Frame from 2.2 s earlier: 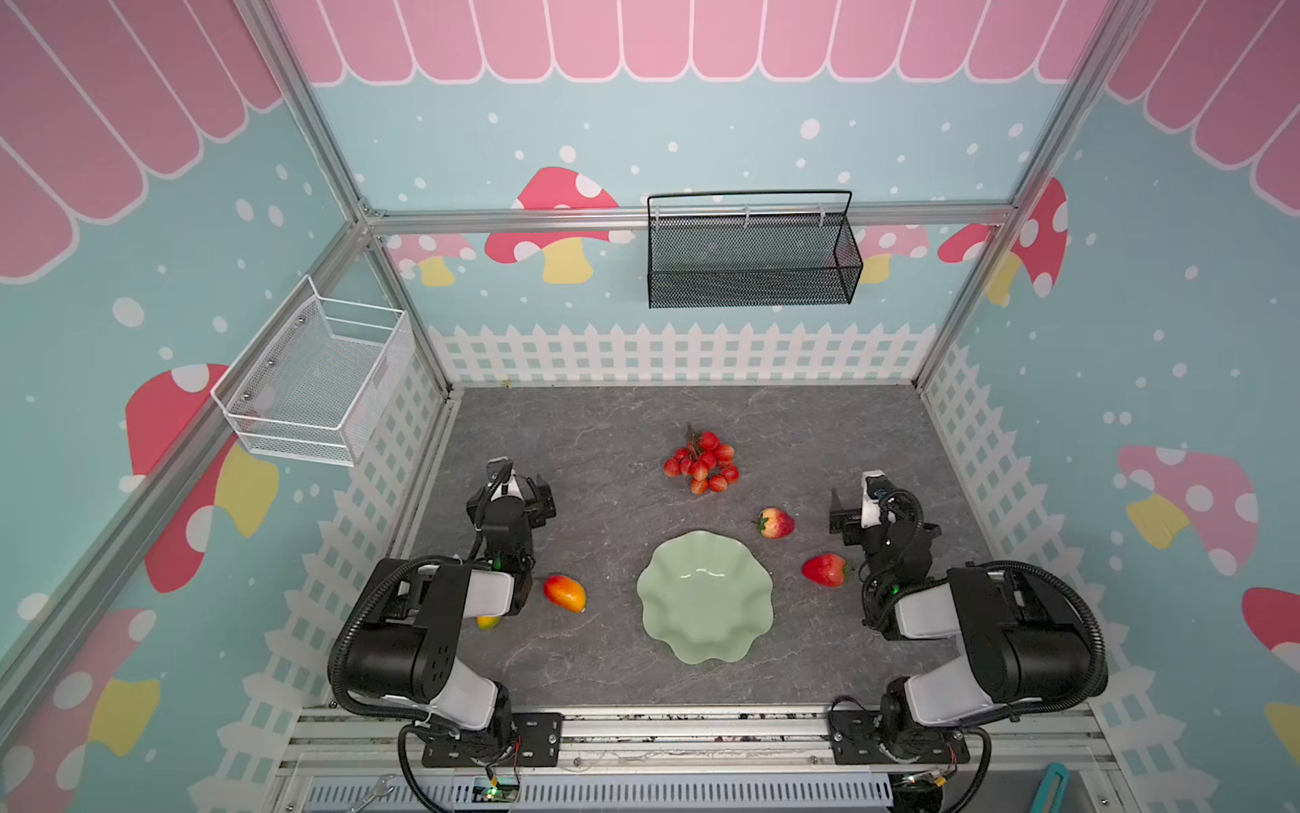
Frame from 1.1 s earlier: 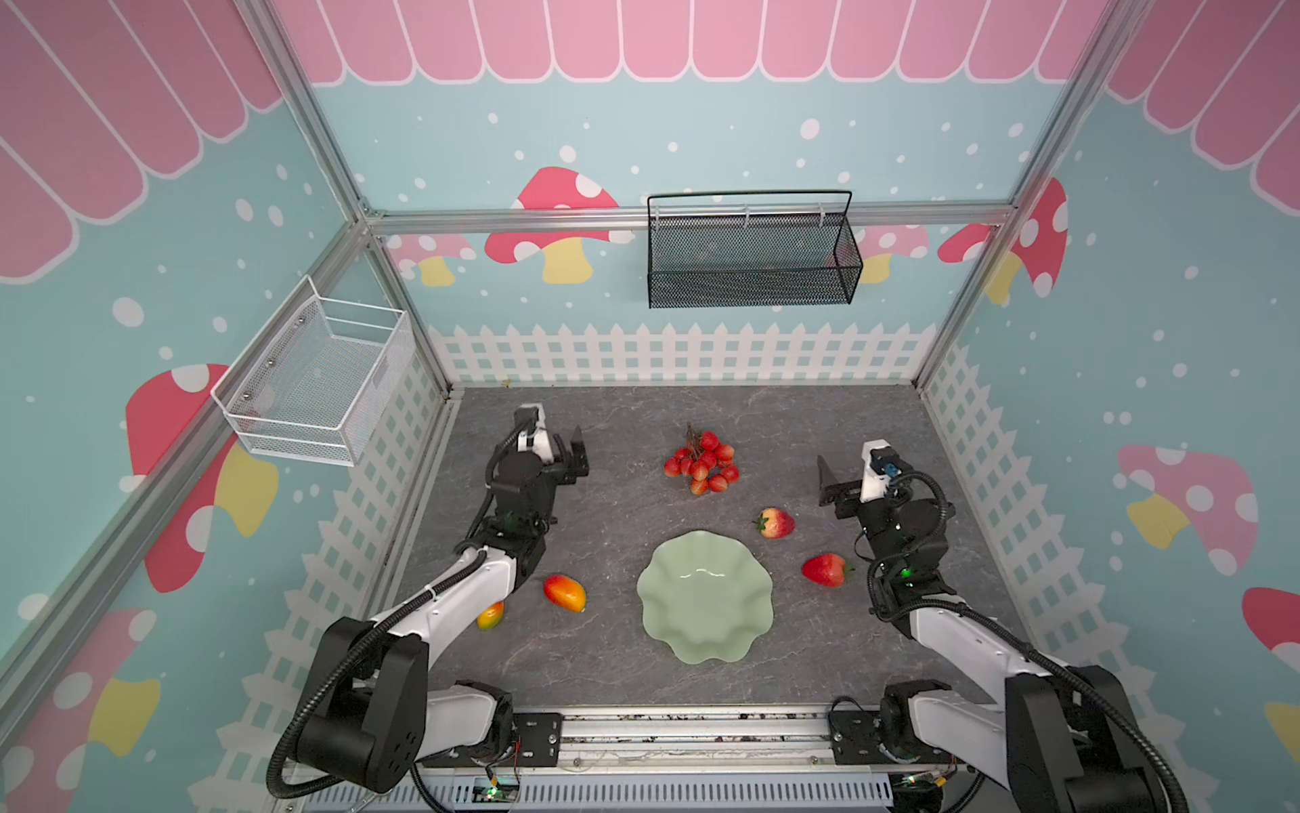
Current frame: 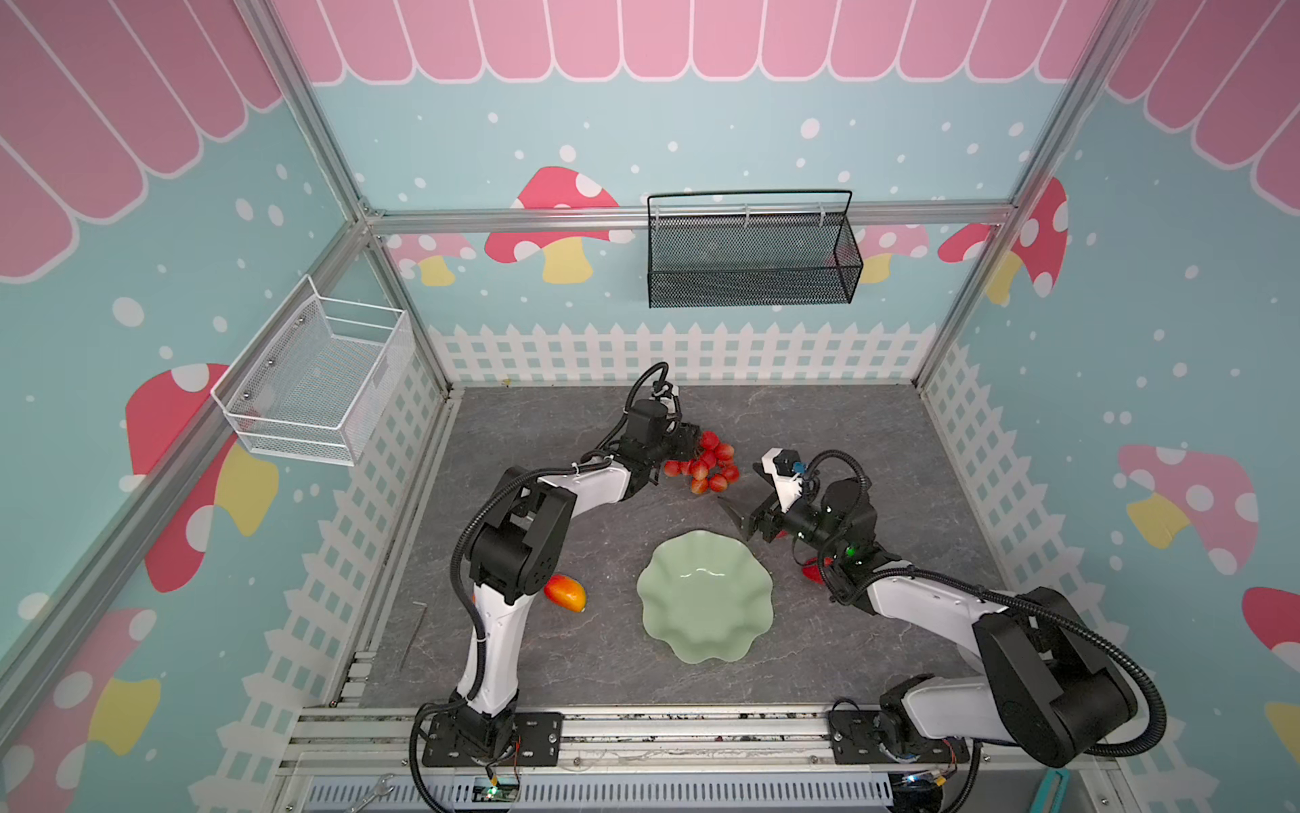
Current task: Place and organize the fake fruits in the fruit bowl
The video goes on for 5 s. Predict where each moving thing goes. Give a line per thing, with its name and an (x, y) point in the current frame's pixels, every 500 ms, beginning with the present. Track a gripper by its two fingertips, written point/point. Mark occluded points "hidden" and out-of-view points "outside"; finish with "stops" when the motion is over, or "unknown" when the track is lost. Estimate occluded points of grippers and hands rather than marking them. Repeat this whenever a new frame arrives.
bunch of small red fruits: (701, 461) (703, 457) (691, 462) (690, 513) (702, 586) stops
robot's left gripper: (682, 426)/(698, 428) (694, 420)/(695, 420) (677, 409)/(678, 409) (688, 485)/(688, 485) (699, 552)/(700, 553) (686, 550)/(710, 563) (622, 535)/(671, 561) (635, 568)/(678, 597) (629, 569)/(674, 596) (623, 569)/(669, 594) (617, 566)/(664, 590)
robot's right gripper: (721, 496)/(753, 471) (722, 498)/(754, 474) (727, 493)/(761, 470) (748, 521)/(782, 499) (748, 585)/(770, 556) (759, 587)/(785, 559) (761, 496)/(805, 486) (777, 515)/(818, 489) (771, 539)/(800, 507) (758, 537)/(781, 510) (762, 522)/(779, 505)

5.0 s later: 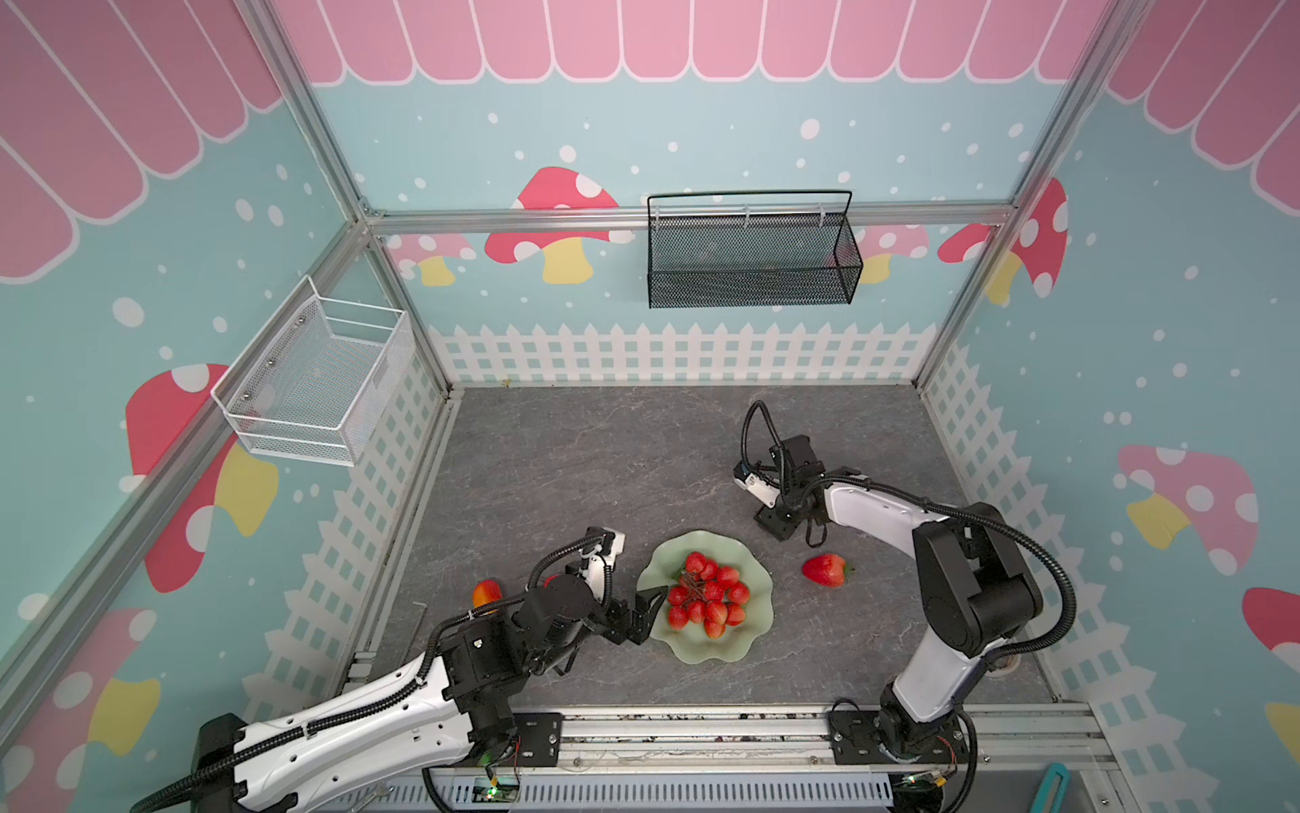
small red-yellow peach: hidden (737, 520) (729, 539) (724, 550) stops
large red strawberry: (823, 569) (823, 569) (823, 569) (823, 569) (823, 569) (823, 569) (823, 569) (821, 569) (810, 551) (798, 530) hidden
robot's right gripper: (762, 524)/(779, 506) (729, 518)/(747, 498) (710, 557)/(728, 540) (708, 550)/(743, 526) (810, 535)/(860, 553) (823, 558)/(854, 604) (827, 548)/(844, 600) (821, 550)/(833, 595) (822, 552)/(829, 581) (789, 516)/(813, 530) (749, 561)/(777, 561)

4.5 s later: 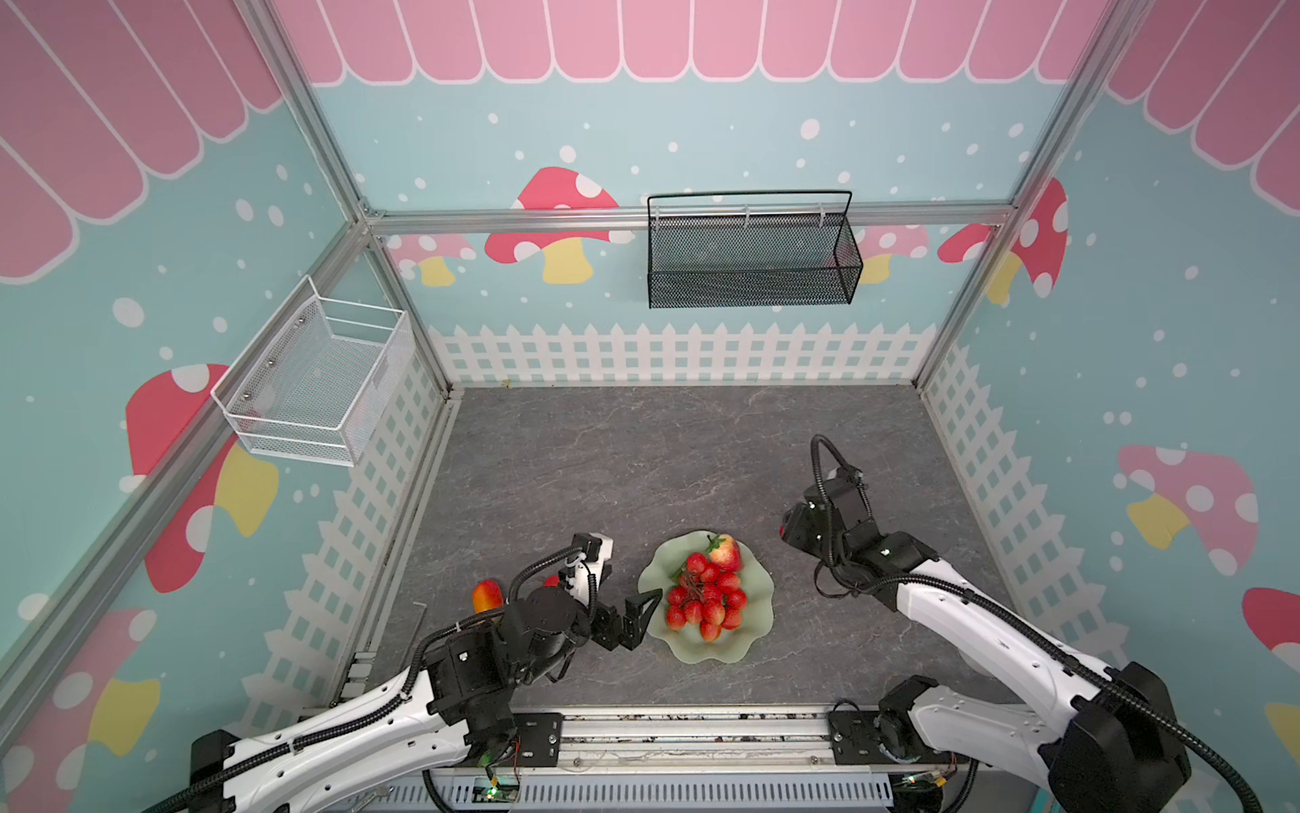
large red strawberry: (798, 530) hidden hidden (756, 589) stops
red-yellow mango: (565, 591) hidden hidden hidden hidden hidden hidden hidden (624, 553) hidden hidden
robot's left gripper: (613, 569)/(658, 593) (599, 569)/(646, 591) (597, 566)/(646, 587) (590, 565)/(640, 584) (532, 581)/(584, 567) (548, 596)/(584, 573) (556, 603)/(586, 580) (566, 589)/(584, 576) (628, 561)/(647, 558) (657, 574)/(678, 575) (657, 579)/(682, 581)
robot's right gripper: (789, 516)/(813, 530) (749, 561)/(777, 561) (746, 581)/(777, 578) (737, 568)/(780, 564) (688, 559)/(722, 527) (699, 634)/(716, 582) (700, 635)/(715, 581) (708, 627)/(726, 572) (712, 605)/(735, 559) stops

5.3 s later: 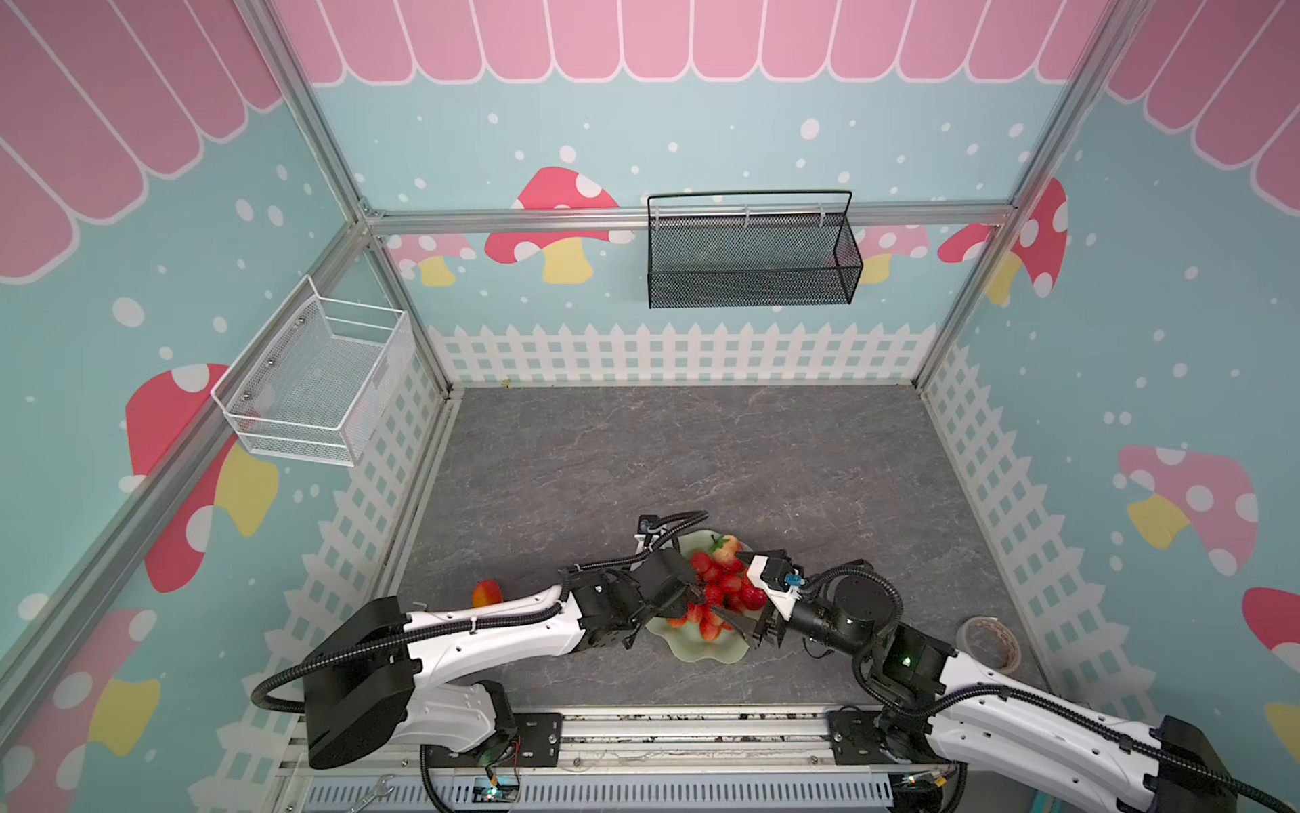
red-yellow mango: (487, 602) hidden hidden (487, 602) hidden hidden (648, 585) (695, 606) hidden hidden hidden
robot's left gripper: (654, 576)/(685, 579) (553, 550)/(589, 540) (465, 608)/(503, 582) (477, 609)/(513, 584) (494, 602)/(520, 587) (535, 578)/(553, 569) (635, 593)/(654, 591) (688, 610)/(709, 609) (697, 621)/(718, 619) (692, 624)/(722, 621) (665, 609)/(712, 606)
robot's right gripper: (713, 605)/(736, 559) (707, 630)/(720, 579) (670, 656)/(682, 602) (671, 646)/(686, 592) (671, 641)/(688, 589) (695, 611)/(719, 563) (719, 617)/(749, 588) (731, 616)/(759, 591) (738, 621)/(767, 596) (738, 620)/(767, 596) (741, 579)/(778, 559)

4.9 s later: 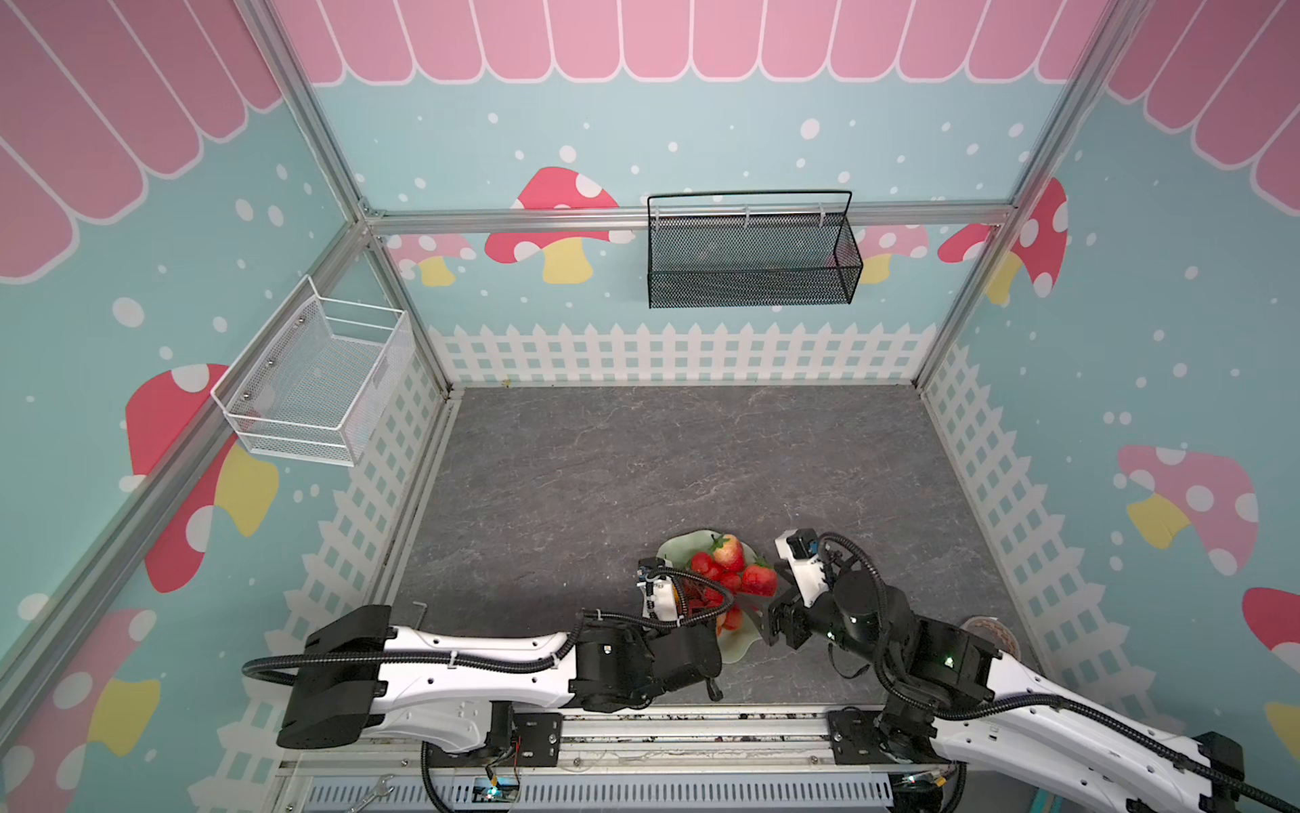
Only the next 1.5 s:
robot's left gripper: (676, 615)/(713, 611) (540, 519)/(591, 497) (469, 533)/(520, 514) (487, 487)/(536, 475)
robot's right gripper: (739, 593)/(775, 571) (795, 486)/(833, 490) (865, 497)/(911, 512) (844, 495)/(892, 499)

